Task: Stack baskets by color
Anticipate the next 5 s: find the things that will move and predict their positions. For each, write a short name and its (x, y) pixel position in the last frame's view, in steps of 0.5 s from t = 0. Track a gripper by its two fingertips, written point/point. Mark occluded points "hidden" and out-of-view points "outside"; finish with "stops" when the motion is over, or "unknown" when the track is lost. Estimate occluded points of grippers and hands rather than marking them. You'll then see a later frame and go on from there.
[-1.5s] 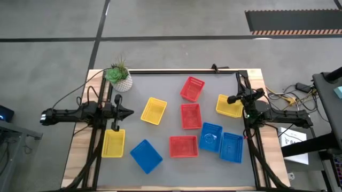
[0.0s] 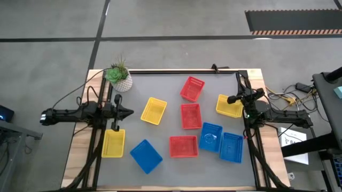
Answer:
robot's left gripper: (134, 112)/(134, 112) (116, 103)/(116, 103) (116, 113)/(116, 113) (132, 107)/(132, 107) (142, 109)/(142, 109) (140, 107)/(140, 107) (138, 106)/(138, 106) stops
robot's right gripper: (237, 84)/(237, 84) (219, 93)/(219, 93) (212, 91)/(213, 91) (206, 96)/(206, 96) (195, 109)/(196, 108) (188, 110)/(188, 110) (184, 119)/(184, 118) (178, 126)/(178, 125) (184, 124)/(184, 121) (193, 132)/(192, 127) (190, 131)/(190, 128)

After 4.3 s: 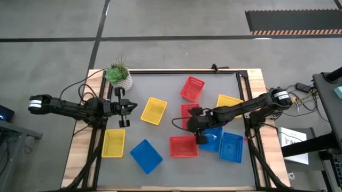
red plastic basket: (191, 116) (191, 116) (190, 116) (188, 116) (186, 96) (193, 83) (193, 85) (193, 85) (193, 87) stops
robot's left gripper: (136, 104)/(136, 104) (137, 104)/(137, 104) (135, 103)/(135, 103) (125, 98)/(125, 98) (127, 100)/(127, 100) stops
robot's right gripper: (191, 131)/(190, 126) (191, 132)/(190, 127) (190, 129)/(190, 129) (185, 127)/(185, 127) (183, 102)/(183, 102) (184, 93)/(184, 93) (186, 95)/(186, 95) (186, 94)/(186, 94) (186, 95)/(186, 95) stops

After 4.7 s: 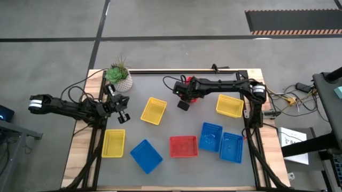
robot's left gripper: (128, 97)/(128, 97) (128, 98)/(128, 98) (128, 98)/(128, 98) (128, 98)/(128, 98) (127, 98)/(127, 98) (127, 98)/(127, 98) (127, 98)/(127, 98) (133, 99)/(133, 99) (150, 106)/(150, 106) (165, 112)/(165, 112) (158, 123)/(158, 123)
robot's right gripper: (185, 96)/(186, 93) (184, 94)/(185, 93) (183, 93)/(183, 93) (180, 94)/(180, 94) (176, 91)/(176, 91) (180, 90)/(180, 90) (180, 93)/(180, 93) (185, 107)/(185, 107) (190, 108)/(190, 108) (200, 108)/(200, 108) (207, 106)/(207, 106)

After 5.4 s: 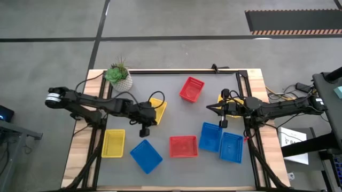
yellow plastic basket: (154, 111) (154, 111) (154, 111) (156, 111) (145, 121) (120, 137) (111, 138) (111, 140) (112, 140) stops
robot's left gripper: (156, 123)/(156, 124) (157, 121)/(156, 126) (156, 123)/(156, 124) (163, 122)/(163, 122) (150, 137)/(150, 137) (123, 156)/(123, 156) (119, 154)/(119, 154) (117, 153)/(117, 153) (119, 154)/(119, 154) (118, 152)/(118, 153) (117, 151)/(117, 156)

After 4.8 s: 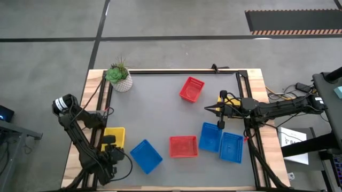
robot's left gripper: (118, 151)/(118, 155) (123, 145)/(124, 150) (144, 121)/(146, 126) (157, 128)/(158, 134) (163, 119)/(163, 124) (161, 106)/(162, 111) (159, 104)/(160, 109) stops
robot's right gripper: (204, 108)/(204, 108) (204, 108)/(204, 108) (204, 108)/(204, 108) (204, 108)/(204, 108) (202, 118)/(202, 118) (194, 124)/(194, 124) (193, 128)/(193, 128) (193, 142)/(190, 138) (200, 150)/(195, 147) (199, 153)/(194, 151) (192, 152)/(189, 150)

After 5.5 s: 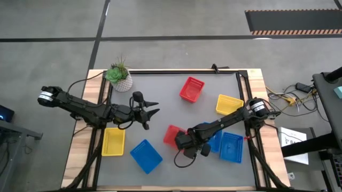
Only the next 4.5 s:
red plastic basket: (178, 139) (178, 124) (176, 98) (190, 83) (191, 85) (191, 86) (190, 86) (190, 86) (192, 88) (192, 89)
robot's left gripper: (158, 103)/(159, 108) (158, 101)/(159, 106) (145, 88)/(148, 93) (140, 88)/(143, 93) stops
robot's right gripper: (189, 148)/(188, 148) (185, 136)/(185, 136) (173, 112)/(173, 112) (184, 90)/(184, 90) (184, 93)/(184, 93) (184, 94)/(184, 94) (183, 94)/(183, 94) (183, 94)/(183, 94) (183, 95)/(184, 92) (187, 99)/(188, 97)

